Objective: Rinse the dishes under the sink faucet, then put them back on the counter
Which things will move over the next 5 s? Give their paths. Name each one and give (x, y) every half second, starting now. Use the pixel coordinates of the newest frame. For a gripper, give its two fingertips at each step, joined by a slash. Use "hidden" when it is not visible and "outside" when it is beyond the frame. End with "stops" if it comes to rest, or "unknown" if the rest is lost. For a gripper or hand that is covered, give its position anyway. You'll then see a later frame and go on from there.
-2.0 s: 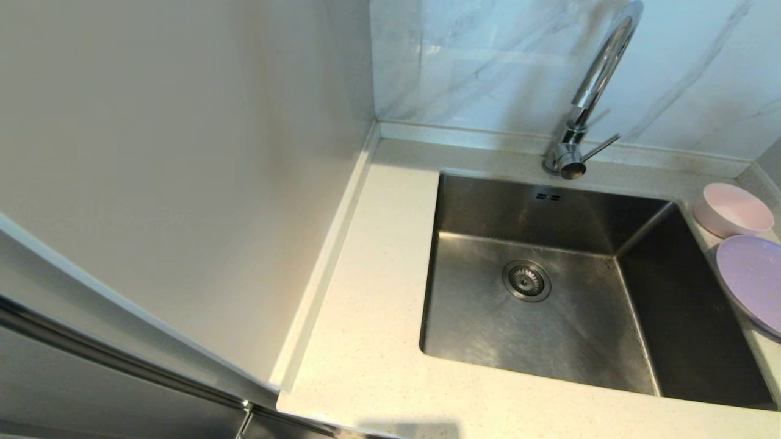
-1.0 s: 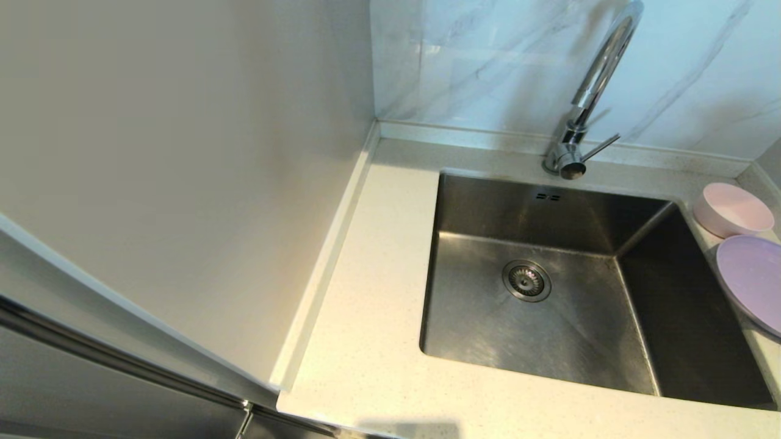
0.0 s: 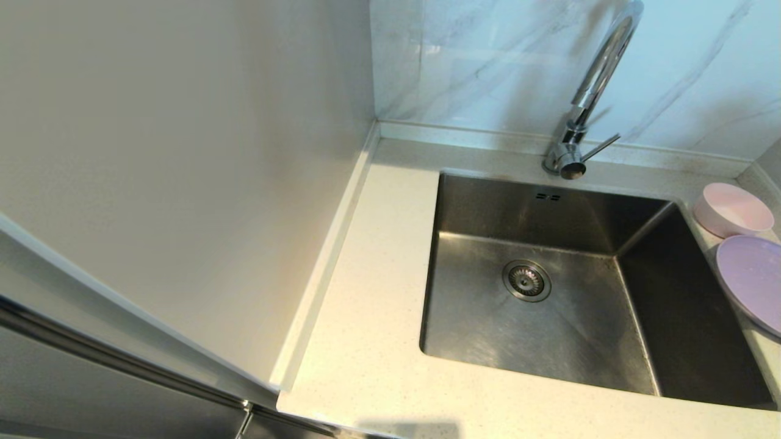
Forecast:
robot's right gripper: outside outside outside outside outside outside outside outside (739, 149)/(740, 150) (702, 94)/(703, 95) (659, 111)/(660, 111)

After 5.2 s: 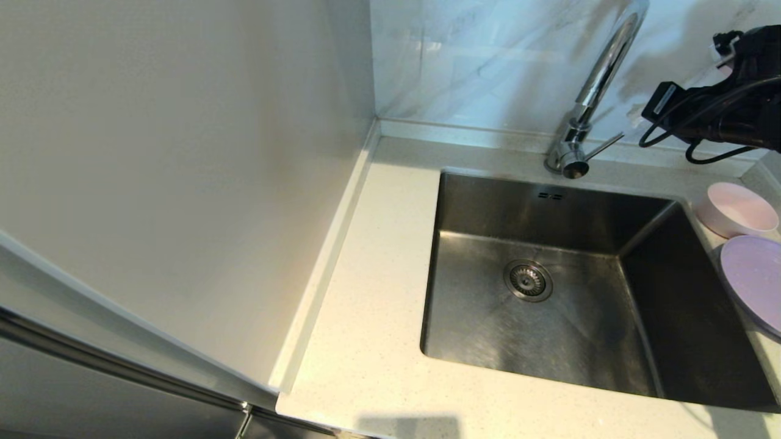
robot's right gripper: (639, 115)/(640, 115) (617, 126)/(618, 126) (621, 137)/(622, 138) (634, 134)/(635, 135) (727, 120)/(728, 120) outside outside (762, 226)/outside (695, 211)/(758, 209) (698, 199)/(759, 187) (691, 217)/(750, 207)

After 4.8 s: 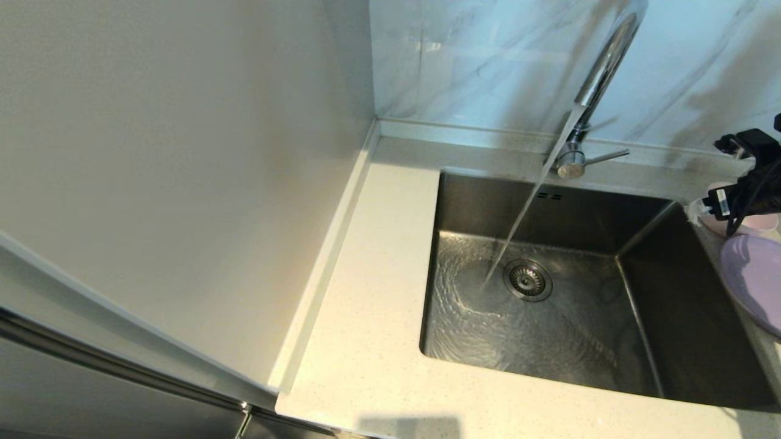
pink bowl: (736, 210) (736, 210) (736, 210) (736, 210) (739, 209) (718, 218) (694, 229) (669, 241) (614, 214) (556, 185) (539, 181)
robot's right gripper: (694, 213)/(753, 203) (688, 217)/(747, 207) (688, 208)/(748, 196) (696, 209)/(738, 200) (716, 205)/(717, 205) (718, 191)/(719, 191) (714, 199)/(715, 199) (682, 236)/(682, 235) (627, 249)/(626, 247) (540, 178)/(540, 177) (528, 181)/(529, 180)

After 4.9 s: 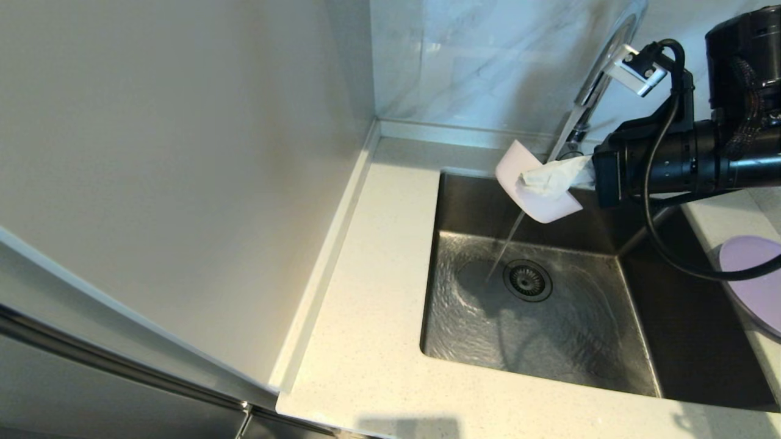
pink bowl: (538, 182) (547, 180) (595, 179) (650, 191) (669, 208) (651, 219) (612, 218) (580, 202) (566, 195) (605, 193) (697, 224)
robot's right gripper: (528, 179)/(529, 178) (530, 178)/(531, 177) (569, 173)/(570, 173) (656, 184)/(656, 184) (669, 170)/(669, 171) (662, 185)/(662, 186) (612, 186)/(612, 187) (578, 173)/(578, 173) (564, 169)/(564, 170) (601, 168)/(602, 169) (687, 211)/(688, 210)

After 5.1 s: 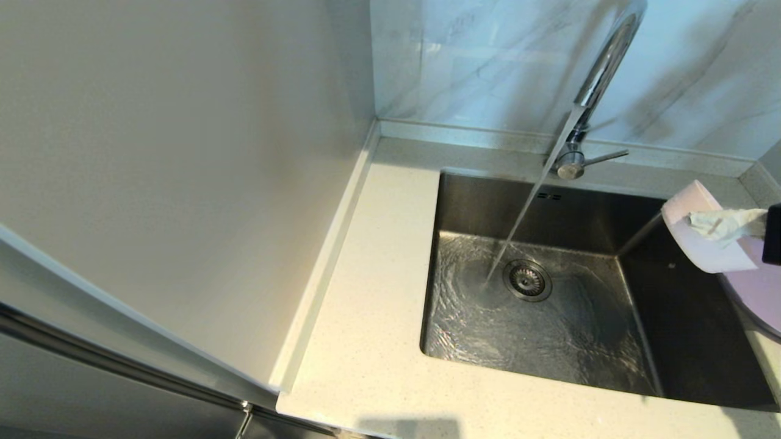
pink bowl: (710, 228) (753, 206) (737, 189) (725, 179) (726, 191) stops
robot's right gripper: (694, 219)/(695, 219) (746, 227)/(748, 226) (708, 203)/(709, 202) (703, 182)/(705, 181) (708, 195)/(710, 194) (705, 203)/(716, 197) (698, 193)/(738, 175) (719, 187)/(775, 164) (715, 255)/outside (706, 263)/outside (713, 282)/(776, 286)

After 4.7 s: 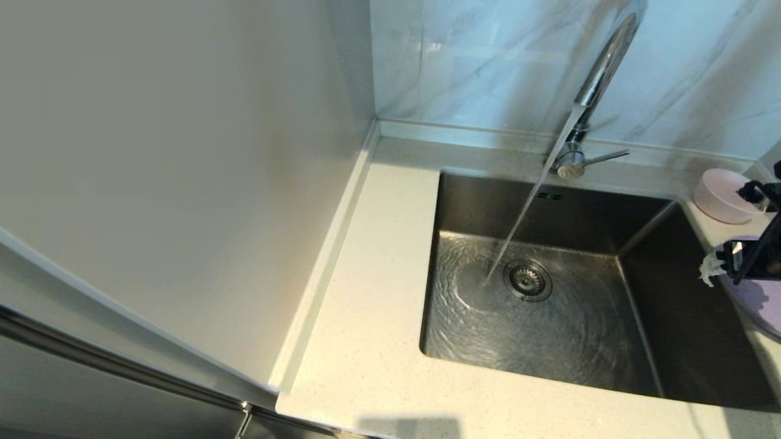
purple plate: (759, 283) (762, 283) (756, 273) (748, 248) (749, 216) (721, 245) (669, 273) (626, 274) (585, 246) (569, 228) (567, 224)
robot's right gripper: (709, 275)/outside (721, 285)/(763, 287) (730, 292)/(732, 292) (696, 241)/(698, 241) (706, 224)/(708, 224) (703, 256)/(705, 255) (673, 288)/(673, 287) (626, 281)/(626, 279) (574, 240)/(575, 240) (552, 212)/(553, 212) (548, 203)/(549, 203)

